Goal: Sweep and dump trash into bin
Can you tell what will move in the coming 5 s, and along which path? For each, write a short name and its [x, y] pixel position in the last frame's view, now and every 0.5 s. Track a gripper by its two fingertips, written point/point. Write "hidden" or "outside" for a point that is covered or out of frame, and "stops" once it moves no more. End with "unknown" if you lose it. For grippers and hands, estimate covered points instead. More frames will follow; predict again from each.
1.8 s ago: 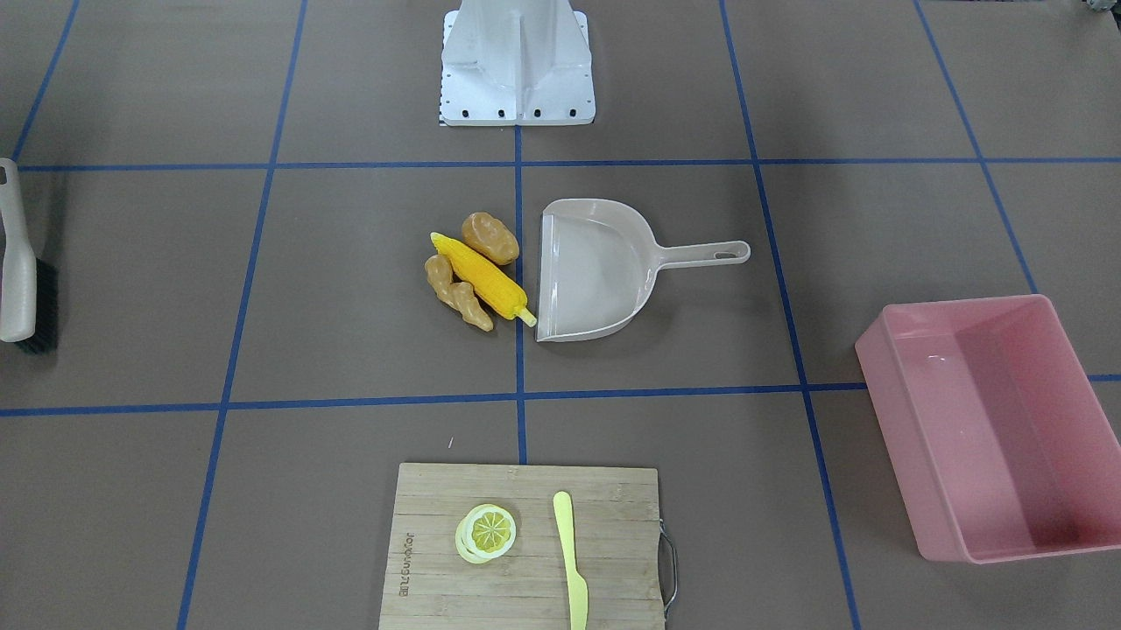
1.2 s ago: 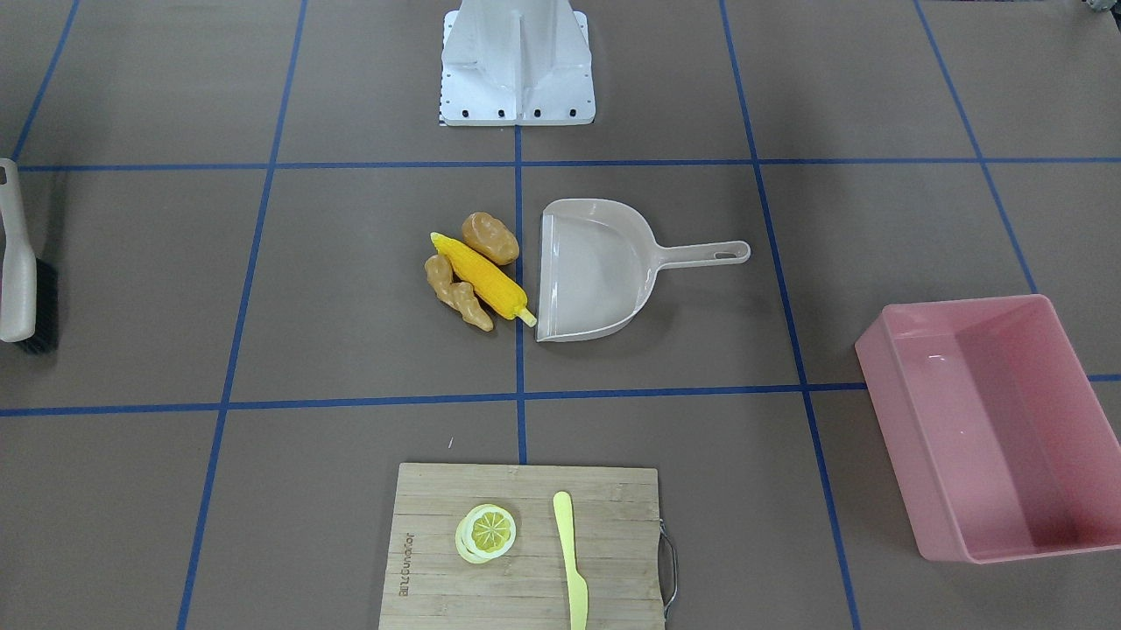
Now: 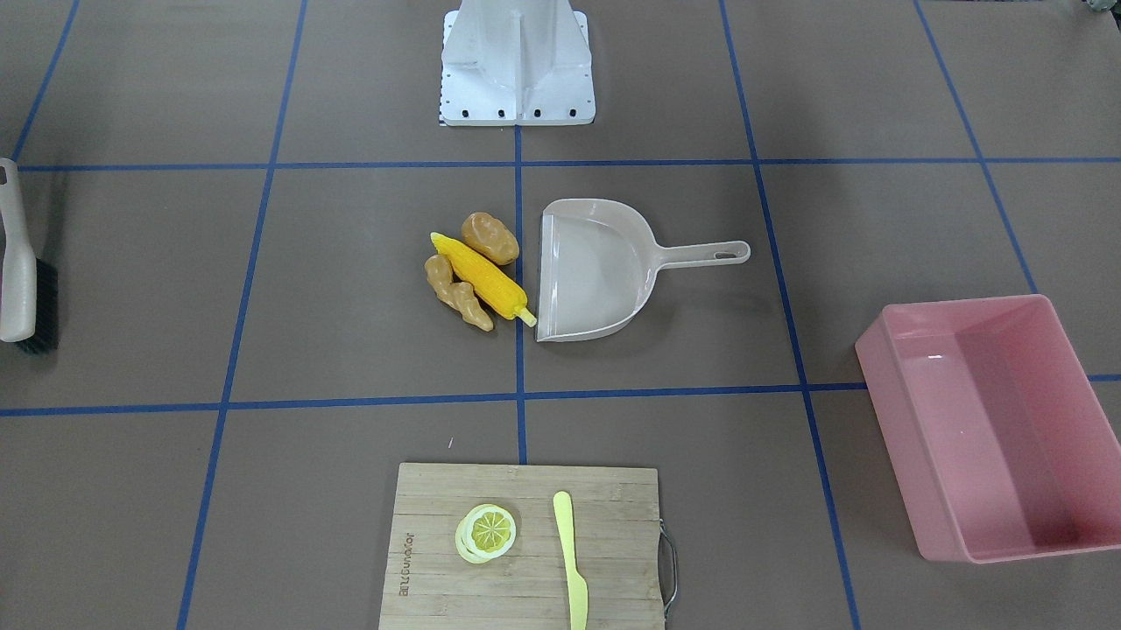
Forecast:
robot's left gripper: outside [1082, 234]/[1013, 208] [975, 266]/[909, 227] [904, 268]/[843, 220] [793, 244]/[744, 186] [687, 212]/[658, 146] [658, 216]/[651, 151] [675, 239]/[670, 178] [681, 263]/[667, 204] [680, 281]/[664, 226] [680, 276]/[665, 223]
robot's right gripper: outside outside outside outside outside outside outside outside outside [8, 188]/outside [10, 192]/outside

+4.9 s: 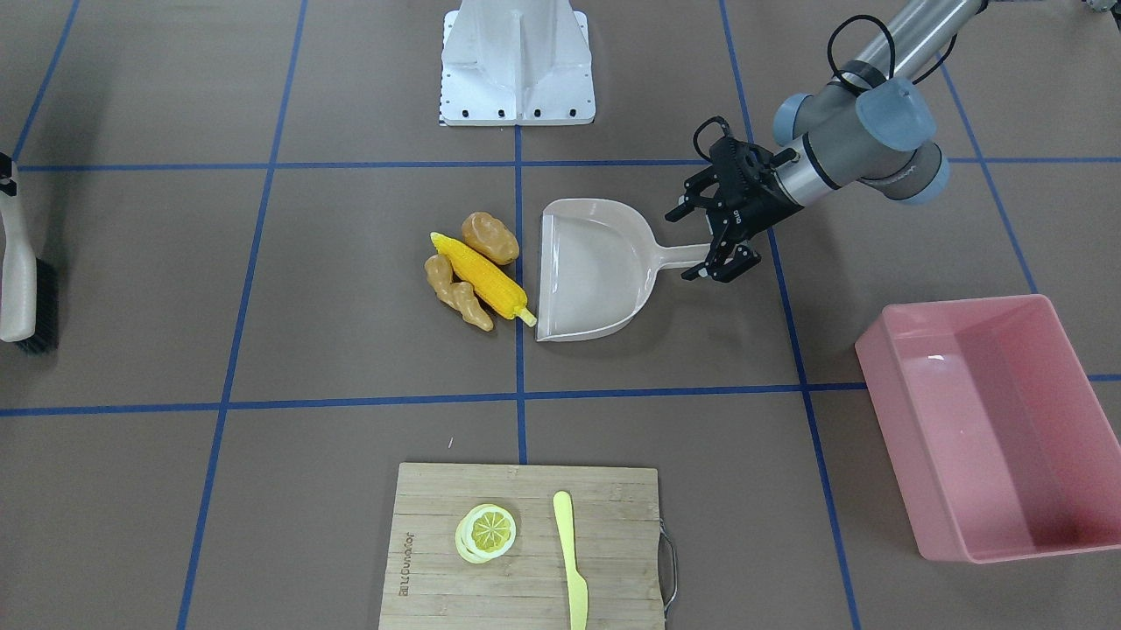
white brush with black bristles: [21, 270] [21, 270] [21, 270] [39, 267] [72, 262] [106, 256] [209, 247] [328, 237] [387, 227] [415, 224] [441, 222]
robot's left gripper: [683, 278]/[667, 224] [673, 273]/[660, 220] [671, 280]/[657, 228] [663, 278]/[650, 226] stops
robot's right gripper: [10, 191]/outside [21, 193]/outside [35, 191]/outside [33, 193]/outside [36, 192]/[19, 197] [93, 170]/[75, 175] [234, 164]/[217, 168] [340, 150]/[323, 153] [395, 142]/[378, 145] [421, 140]/[405, 142] [452, 141]/[436, 141]

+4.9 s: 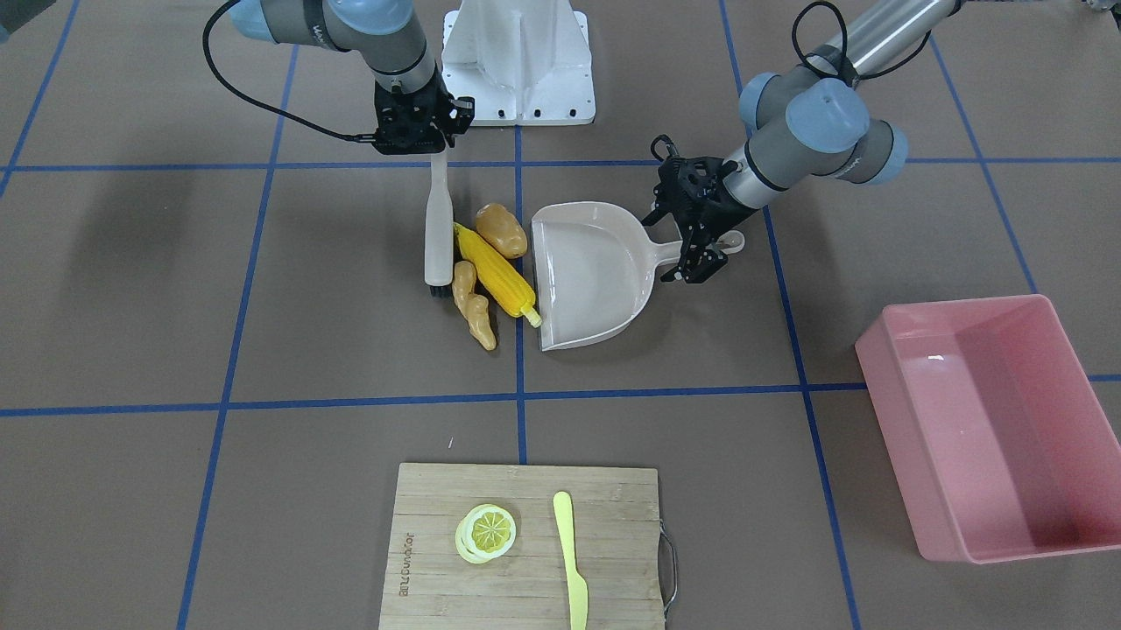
white brush with black bristles: [438, 222] [458, 223] [475, 223] [453, 215] [443, 196] [448, 165] [461, 153] [480, 159] [498, 173] [515, 191] [531, 210]
yellow corn cob: [497, 275] [513, 278] [527, 282] [519, 284] stops
brown potato: [501, 231] [510, 224] [518, 217] [515, 219] [513, 220] [513, 220] [515, 221] [517, 222] [521, 223] stops
tan ginger root: [473, 304] [483, 313] [492, 321] stops
robot's right gripper: [450, 141]/[433, 142] [476, 143]/[459, 143] [494, 142]/[478, 142] [481, 147]/[465, 146] [461, 97]/[444, 95] [466, 59]/[449, 57] [470, 47]/[452, 47] [484, 55]/[466, 56] [520, 75]/[502, 75] [546, 94]/[528, 94] [572, 106]/[553, 105]

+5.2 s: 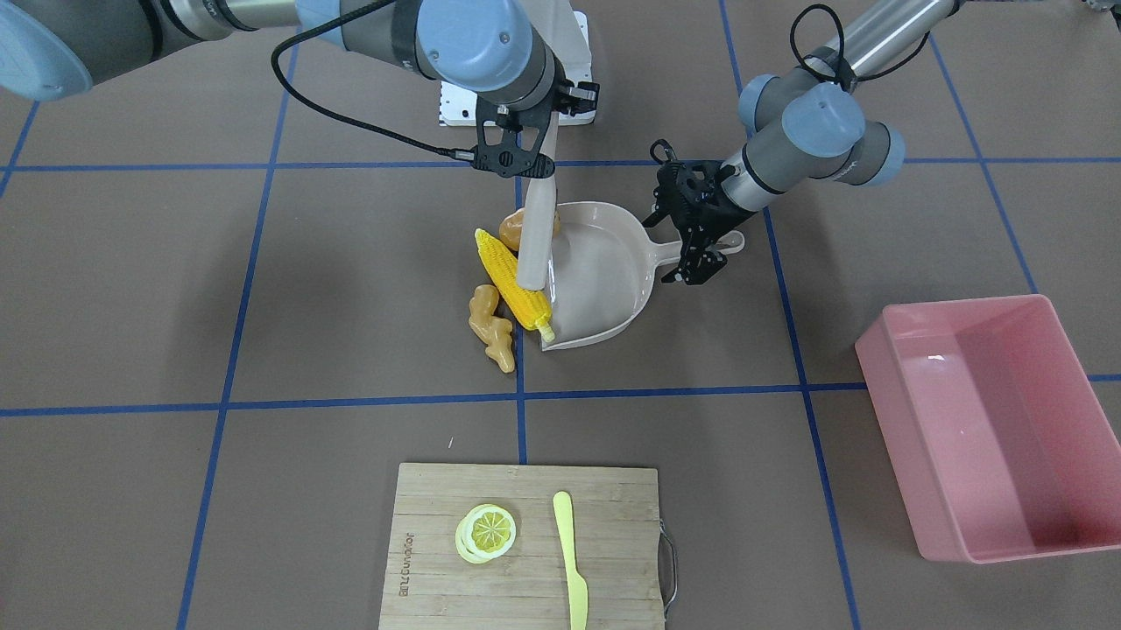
white brush with black bristles: [538, 217] [519, 204] [500, 191] [482, 179] [463, 210] [443, 242] [424, 275] [414, 305] [465, 297] [521, 285] [516, 281]
yellow corn cob: [515, 285] [515, 286] [515, 286] [515, 287] [518, 293] [521, 300] [524, 306] [524, 306] [552, 307] [583, 308] [586, 306]
brown potato: [529, 227] [533, 226] [537, 225] [541, 224] [556, 226] [571, 228] [587, 229] stops
tan ginger root: [492, 327] [490, 328] [489, 328] [487, 329] [479, 330] [472, 330] [464, 331] [464, 331] [503, 313] [546, 294] [545, 296]
robot's right gripper: [565, 104]/[545, 102] [483, 104]/[465, 100] [454, 106]/[436, 105] [482, 92]/[465, 93] [541, 98]/[524, 99] [529, 109]/[511, 109] [449, 169]/[430, 168] [424, 208]/[406, 207] [483, 215]/[465, 214] [538, 196]/[521, 194] [570, 171]/[553, 170]

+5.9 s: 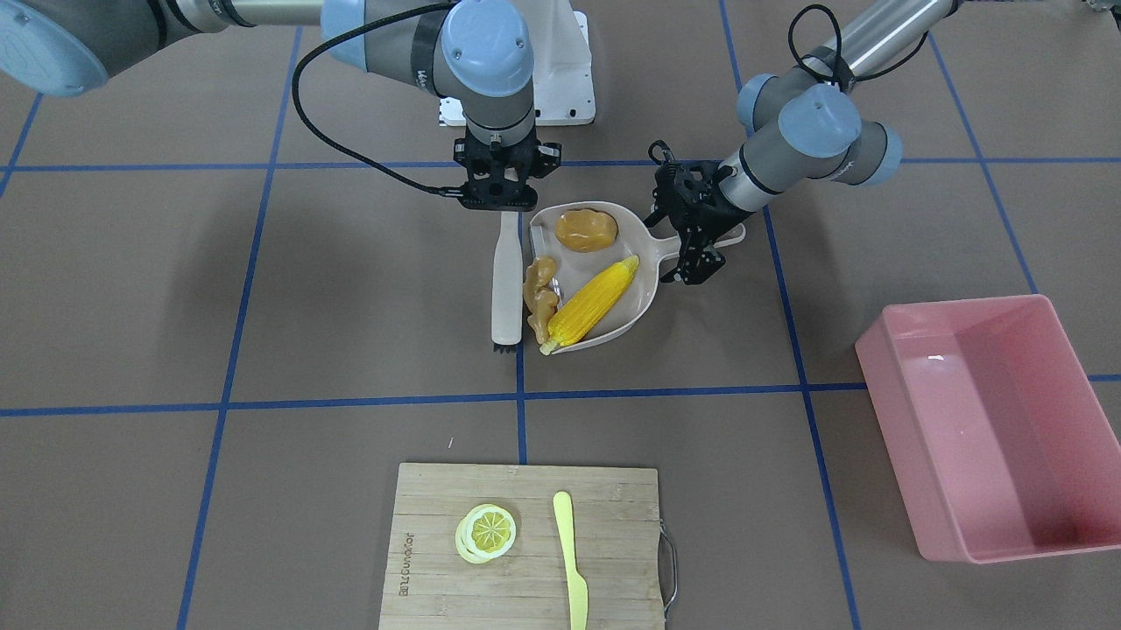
white brush with black bristles: [506, 273] [532, 252] [552, 233] [521, 239] [490, 245] [379, 290] [224, 322] [104, 309] [31, 282] [24, 279] [18, 277]
white dustpan: [604, 271] [604, 271] [604, 271] [604, 271] [604, 271] [604, 271] [604, 271] [604, 271] [603, 270] [609, 277] [623, 291]
yellow corn cob: [592, 303] [594, 303] [595, 303] [595, 302] [595, 301] [595, 301] [595, 301] [595, 300] [594, 300] [601, 308] [619, 322]
tan ginger root: [541, 299] [557, 287] [571, 277] [573, 277] [576, 277] [574, 278] [573, 278] [572, 278] [571, 277] [575, 285] [590, 302]
robot's left gripper: [663, 281]/[645, 230] [663, 281]/[645, 230] [663, 281]/[645, 230] [663, 281]/[645, 230] [662, 280]/[644, 231] [655, 274]/[644, 240] [653, 270]/[645, 247] [652, 268]/[646, 250] [652, 268]/[646, 250] [648, 260]/[642, 241] [681, 291]/[670, 273]
robot's right gripper: [524, 177]/[506, 177] [517, 180]/[500, 181] [546, 155]/[529, 157] [563, 138]/[546, 141] [516, 127]/[497, 130] [388, 195]/[368, 197] [242, 233]/[222, 234] [130, 213]/[111, 213] [67, 189]/[49, 190] [43, 189]/[26, 191] [40, 192]/[23, 193]

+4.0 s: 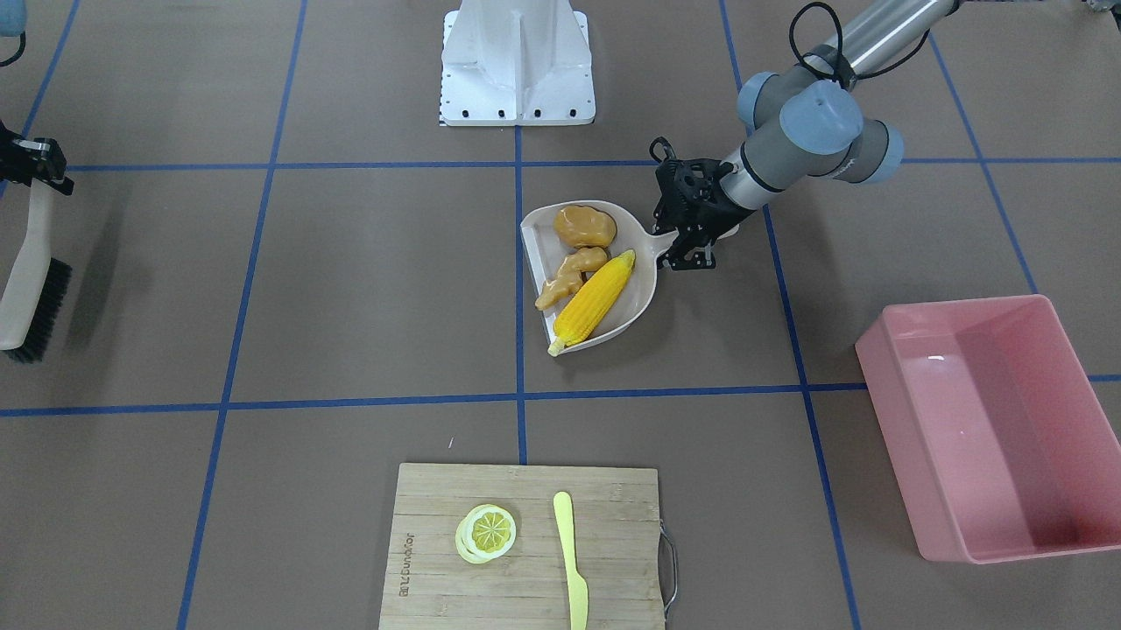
white dustpan: [603, 270] [608, 277] [618, 288] [676, 334] [734, 380] [795, 416] [860, 420] [911, 389] [962, 358] [985, 341] [982, 338]
yellow corn cob: [594, 299] [600, 307] [613, 319] [690, 362] [767, 406] [843, 439] [899, 450] hidden hidden hidden hidden
brown potato: [583, 226] [587, 233] [594, 244] [634, 297] [675, 349] [723, 390] [769, 404] hidden hidden hidden hidden
tan ginger root: [571, 277] [575, 285] [584, 297] [652, 353] [720, 409] [792, 453] [862, 465] [910, 449] [959, 433] [987, 431] [999, 443]
robot's left gripper: [652, 268]/[646, 250] [648, 261]/[642, 242] [676, 286]/[666, 268] [719, 316]/[700, 301] [751, 334]/[727, 323] [796, 359]/[769, 351] [847, 357]/[821, 349] [939, 314]/[924, 310] [936, 286]/[941, 290] [932, 271]/[951, 280] [932, 271]/[945, 276]
robot's right gripper: [70, 190]/[52, 191] [44, 188]/[27, 190] [40, 192]/[23, 193] [40, 193]/[23, 194] [41, 194]/[24, 196] [48, 193]/[12, 196] [26, 195]/outside outside outside outside outside

